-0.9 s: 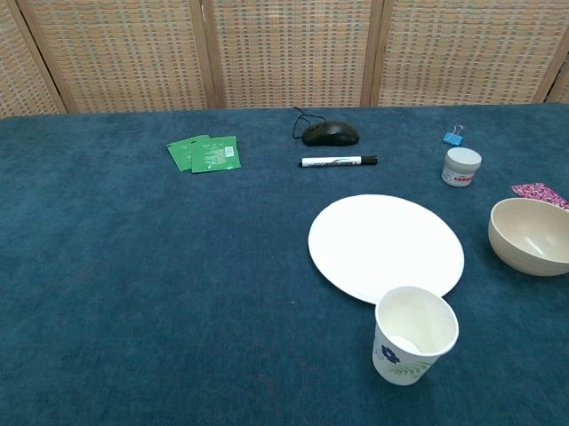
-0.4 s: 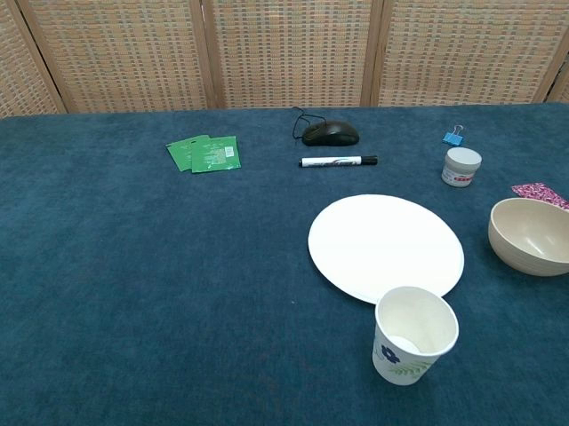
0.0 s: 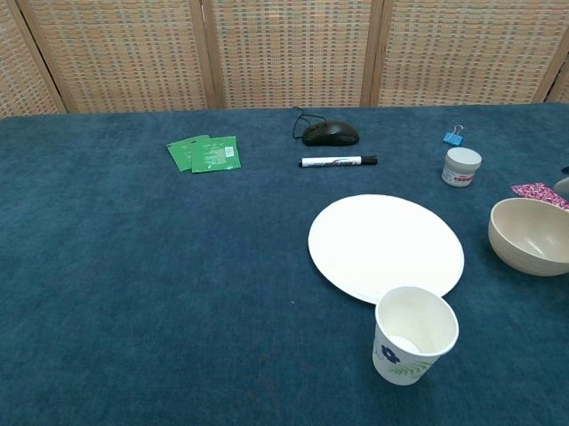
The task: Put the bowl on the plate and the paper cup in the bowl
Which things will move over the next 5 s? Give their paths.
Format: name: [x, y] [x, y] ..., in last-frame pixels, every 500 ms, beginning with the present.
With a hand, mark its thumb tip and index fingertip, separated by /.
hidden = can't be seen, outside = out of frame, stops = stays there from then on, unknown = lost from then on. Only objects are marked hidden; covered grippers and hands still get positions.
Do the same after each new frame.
beige bowl: [536, 237] [536, 237] [527, 231] [497, 198] [401, 167] [365, 187] [374, 208] [392, 222] [397, 224] stops
five-fingered robot hand: [567, 244]/[555, 190] [567, 266]/[531, 235] [563, 258]/[546, 239] [541, 211]/[531, 193] [444, 173]/[434, 154] [402, 189]/[390, 176] [417, 225]/[394, 205] [446, 249]/[383, 194] [491, 279]/[401, 220] [502, 339]/[421, 297] [493, 364]/[426, 329]

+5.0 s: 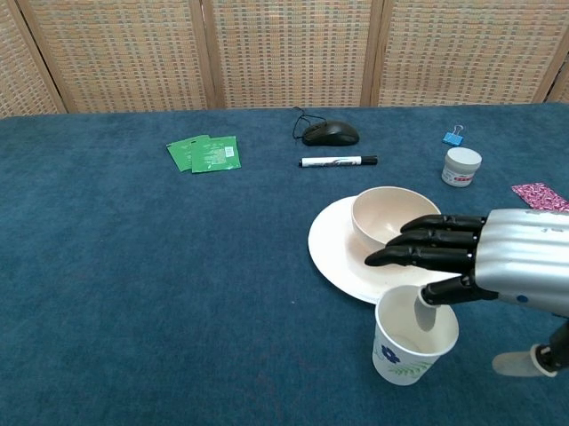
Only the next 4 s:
white floral paper cup: [413, 335] [418, 339] [405, 332] [386, 198] [386, 178] [398, 190] [399, 205] [400, 214] [401, 215]
five-fingered robot hand: [493, 364]/[426, 329] [460, 347]/[448, 349] [442, 319]/[430, 321] [421, 179]/[410, 172] [413, 160]/[403, 152] [424, 178]/[412, 170] [435, 208]/[406, 192] [451, 219]/[409, 199] [466, 209]/[420, 191]

